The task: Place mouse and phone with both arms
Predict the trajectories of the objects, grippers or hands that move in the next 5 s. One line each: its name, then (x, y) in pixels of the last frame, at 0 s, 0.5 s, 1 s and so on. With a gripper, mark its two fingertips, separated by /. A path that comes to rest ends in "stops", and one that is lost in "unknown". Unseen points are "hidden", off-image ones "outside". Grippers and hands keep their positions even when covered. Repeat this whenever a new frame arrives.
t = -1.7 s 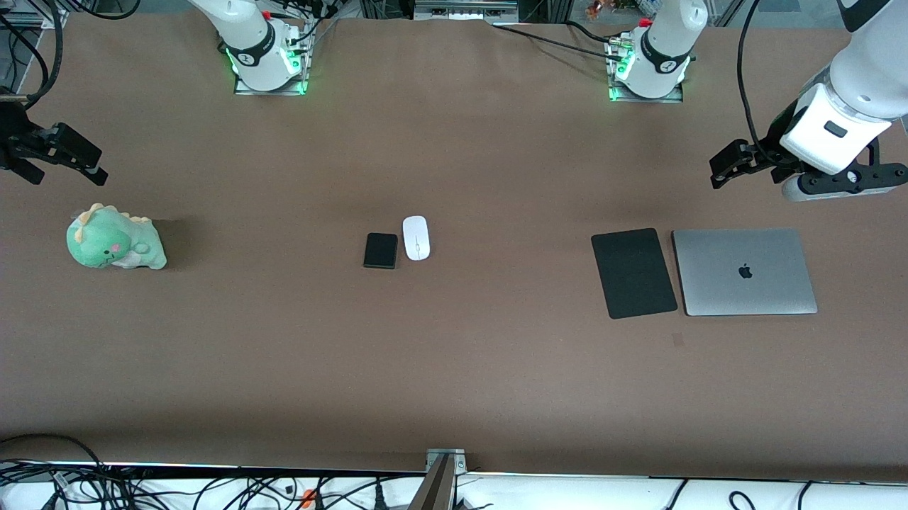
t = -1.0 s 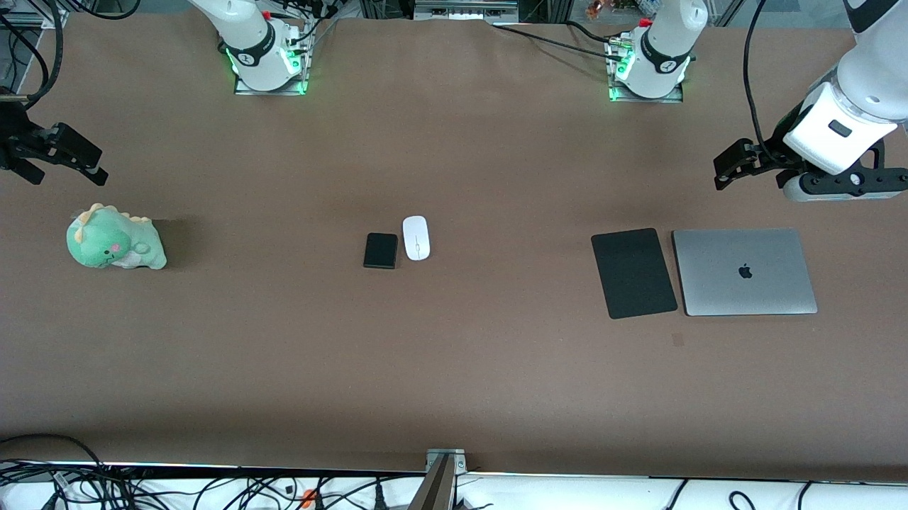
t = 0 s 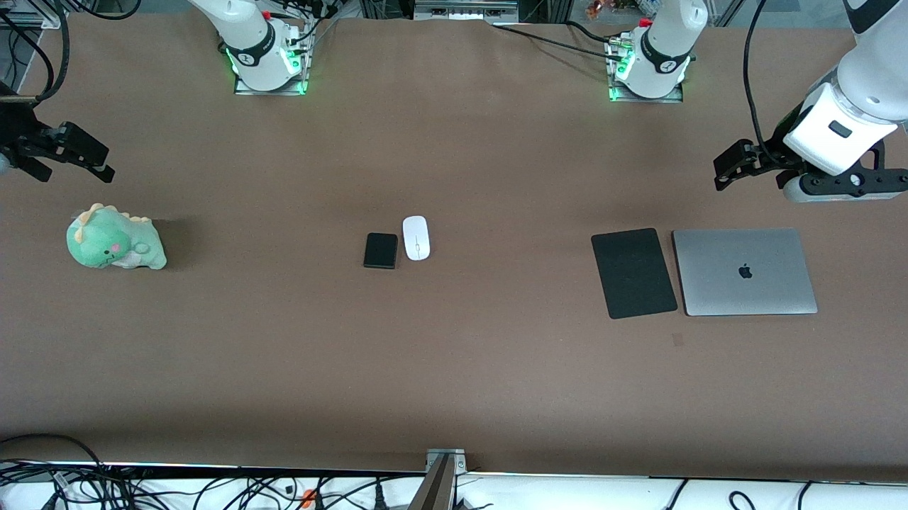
robot's left gripper: (719, 184)/(776, 182) (719, 184)/(776, 182) (716, 186)/(773, 184) (700, 187)/(755, 185) (617, 207)/(665, 200) (501, 232)/(542, 223) (430, 228)/(468, 219) (409, 228)/(444, 221) (397, 228)/(431, 222) (399, 231)/(433, 224) (405, 234)/(428, 231)
robot's right gripper: (51, 177)/(108, 178) (53, 176)/(110, 177) (54, 176)/(111, 177) (55, 177)/(112, 177) (65, 174)/(121, 175) (89, 184)/(142, 183) (118, 192)/(168, 194) (139, 199)/(187, 201) stops

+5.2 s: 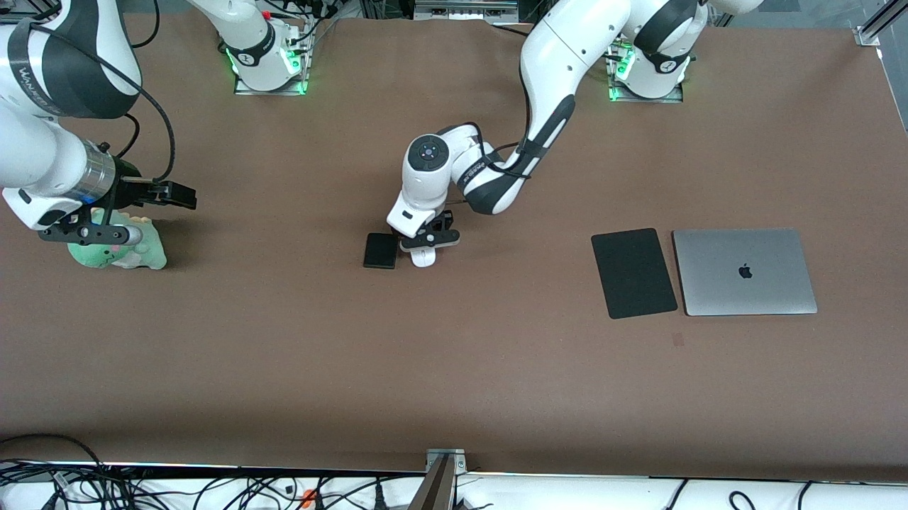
white computer mouse: (421, 245) (473, 280) (536, 283) (592, 276) (629, 275) stops
small black phone: (380, 251) (380, 251) (380, 251) (380, 251) (380, 251) (380, 251) (380, 251) (380, 251) (377, 252) (345, 264) (264, 270)
robot's left gripper: (408, 239)/(430, 236) (458, 271)/(482, 267) (521, 273)/(546, 269) (575, 266)/(599, 262) (616, 266)/(639, 262) (622, 266)/(647, 263) (637, 276)/(674, 272) (661, 265)/(705, 259) (713, 226)/(767, 217) (734, 208)/(793, 198) (758, 189)/(814, 182)
robot's right gripper: (143, 201)/(191, 204) (148, 203)/(196, 205) (213, 220)/(258, 223) (297, 240)/(340, 244) (344, 260)/(384, 261) (359, 255)/(396, 256) (361, 255)/(397, 256) (362, 257)/(397, 258) (364, 257)/(394, 258) (322, 273)/(354, 271) (236, 289)/(269, 286)

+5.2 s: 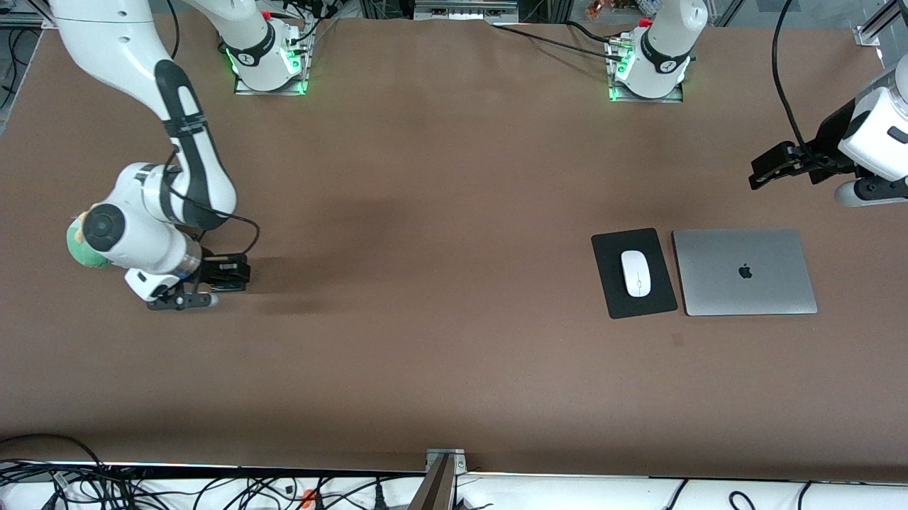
small black phone: (228, 273) (210, 256) stops
robot's right gripper: (213, 280)/(244, 278) (195, 262)/(224, 263) (193, 261)/(226, 260) (187, 267)/(223, 265) (169, 249)/(205, 245) (92, 205)/(141, 201) (49, 158)/(107, 156) stops

